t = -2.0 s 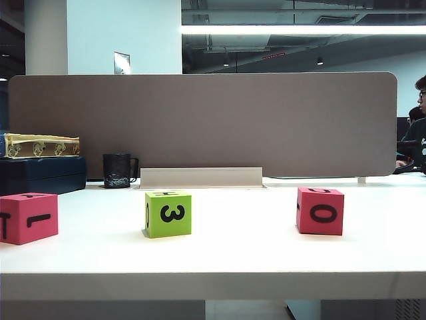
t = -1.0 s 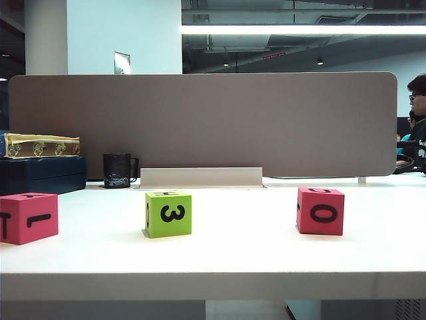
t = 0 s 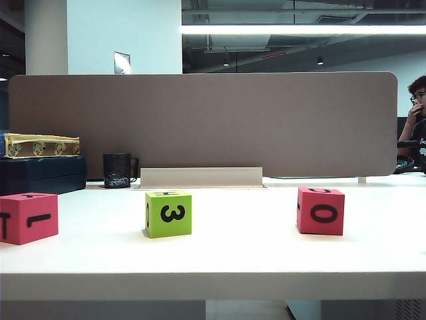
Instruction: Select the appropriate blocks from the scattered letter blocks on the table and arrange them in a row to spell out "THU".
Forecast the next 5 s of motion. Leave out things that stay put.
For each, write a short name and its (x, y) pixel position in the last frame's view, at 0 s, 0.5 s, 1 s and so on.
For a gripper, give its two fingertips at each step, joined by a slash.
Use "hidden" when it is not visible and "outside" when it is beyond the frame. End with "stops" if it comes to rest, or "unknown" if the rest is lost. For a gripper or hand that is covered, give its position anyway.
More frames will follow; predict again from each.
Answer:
red T letter block: (25, 218) (25, 218) (25, 218) (25, 218) (25, 218) (25, 218) (25, 218) (26, 217) (34, 207) (28, 214) (25, 219)
robot's left gripper: outside outside outside outside (22, 155)/(24, 155) (27, 169)/(29, 168) (40, 187)/(42, 186) (38, 192)/(40, 192) (60, 199)/(62, 199) (86, 162)/(88, 161) (46, 182)/(47, 181)
robot's right gripper: outside outside outside outside (225, 15)/(226, 16) (224, 13)/(225, 14) (224, 13)/(225, 14) (224, 13)/(225, 14) (224, 13)/(225, 15) (224, 18)/(225, 19) (226, 20)/(227, 21)

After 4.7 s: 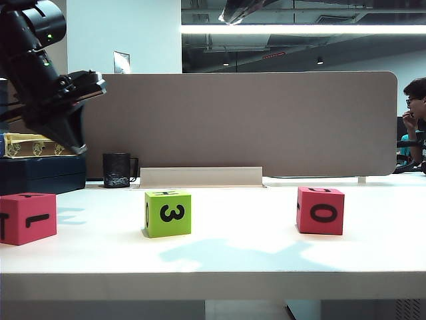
red T letter block: (25, 219) (25, 219) (25, 219) (25, 219) (25, 219) (30, 212) (41, 208) (53, 210) stops
robot's left gripper: (83, 156)/(84, 156) (46, 183)/(48, 183) (36, 186)/(38, 186) (40, 187)/(41, 187) (39, 189)/(40, 189) (42, 195)/(43, 195) (61, 197)/(63, 197) (86, 196)/(87, 196) (129, 162)/(130, 162) (143, 168)/(144, 167) (152, 197)/(153, 197)
robot's right gripper: (226, 20)/(227, 21) (226, 20)/(227, 21) (226, 20)/(227, 21) (226, 20)/(227, 21) (226, 20)/(227, 21) (226, 20)/(227, 21) (226, 20)/(227, 21) (231, 23)/(232, 24) (224, 82)/(226, 83) (219, 132)/(220, 132) (231, 110)/(233, 110)

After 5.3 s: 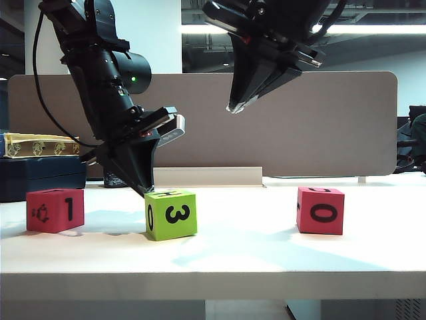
red T letter block: (55, 211) (55, 211) (55, 211) (55, 211) (55, 211) (55, 211) (56, 211) (59, 211) (87, 211) (118, 210) (140, 214)
green H letter block: (170, 215) (174, 213) (187, 217) stops
robot's left gripper: (151, 201)/(152, 200) (149, 205)/(150, 205) (161, 205)/(162, 204) (158, 207)/(159, 207) (120, 145)/(121, 146) (57, 164)/(87, 166) (36, 183)/(71, 191) (47, 199)/(81, 201) (61, 209)/(92, 205) (116, 209)/(146, 203) (122, 208)/(161, 200)
robot's right gripper: (232, 110)/(233, 111) (236, 112)/(237, 112) (248, 112)/(249, 113) (253, 109)/(254, 110) (262, 122)/(263, 123) (261, 151)/(263, 152) (262, 156)/(263, 157) stops

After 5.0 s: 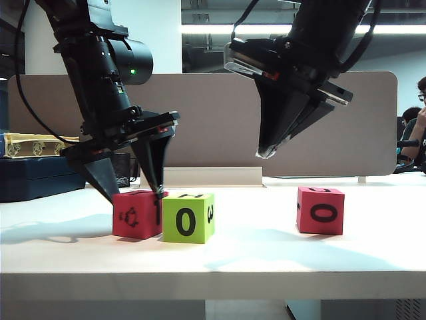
green H letter block: (188, 218) (190, 218) (190, 218) (190, 218) (190, 218) (186, 218) (183, 217) (179, 217) stops
robot's left gripper: (122, 208)/(160, 200) (126, 209)/(170, 195) (122, 208)/(172, 194) (142, 136)/(183, 124) (142, 35)/(143, 34) (140, 24)/(141, 22) (145, 21)/(146, 19) (143, 22)/(144, 20) (139, 23)/(140, 22) (144, 26)/(145, 25) (144, 26)/(145, 25)
robot's right gripper: (261, 156)/(263, 156) (261, 156)/(263, 156) (258, 153)/(259, 153) (258, 159)/(260, 159) (229, 189)/(230, 189) (218, 200)/(219, 200) (205, 202)/(206, 202) (220, 180)/(222, 180) (289, 180)/(290, 180) (292, 135)/(307, 137) (295, 146)/(335, 151)

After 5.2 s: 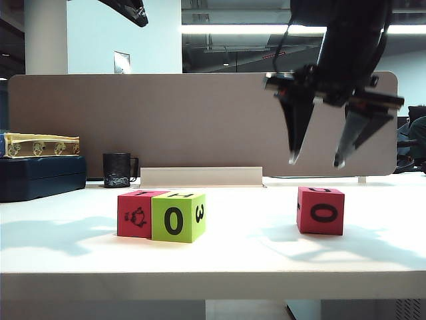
red U letter block: (320, 211) (320, 211) (320, 211) (317, 211) (292, 212) (260, 209) (234, 209) (227, 216) stops
robot's left gripper: (144, 26)/(145, 25) (142, 27)/(143, 25) (142, 27)/(143, 25) (141, 27)/(143, 25) (140, 27)/(141, 26) (138, 28)/(140, 26) (137, 28)/(138, 27) stops
robot's right gripper: (293, 162)/(337, 168) (294, 181)/(353, 186) (291, 194)/(350, 199) (299, 202)/(333, 205) (275, 200)/(309, 207) (242, 199)/(275, 207) (218, 193)/(251, 203) (209, 190)/(255, 205) (204, 170)/(247, 186) (246, 186)/(267, 190) (268, 192)/(270, 192)

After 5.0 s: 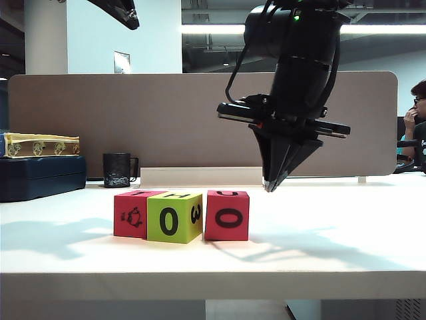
red T letter block: (140, 213) (136, 213) (126, 213) (118, 213) (114, 212) (111, 212) stops
green H letter block: (174, 217) (169, 217) (158, 215) (150, 214) (147, 213) stops
red U letter block: (227, 215) (218, 215) (202, 214) (195, 211) (191, 212) stops
robot's left gripper: (135, 29)/(136, 28) (135, 29)/(136, 28) (135, 29)/(136, 28) (135, 29)/(136, 28) (132, 30)/(133, 29) (132, 30)/(133, 28) (117, 35)/(118, 34) (47, 23)/(48, 22) outside outside outside
robot's right gripper: (268, 192)/(270, 192) (247, 212)/(249, 213) (225, 209)/(226, 209) (216, 202)/(218, 202) (214, 222)/(216, 222) (210, 217)/(211, 218) (235, 178)/(236, 178) (260, 79)/(261, 79) (320, 145)/(321, 146) (327, 148)/(328, 149) (327, 148)/(328, 149)

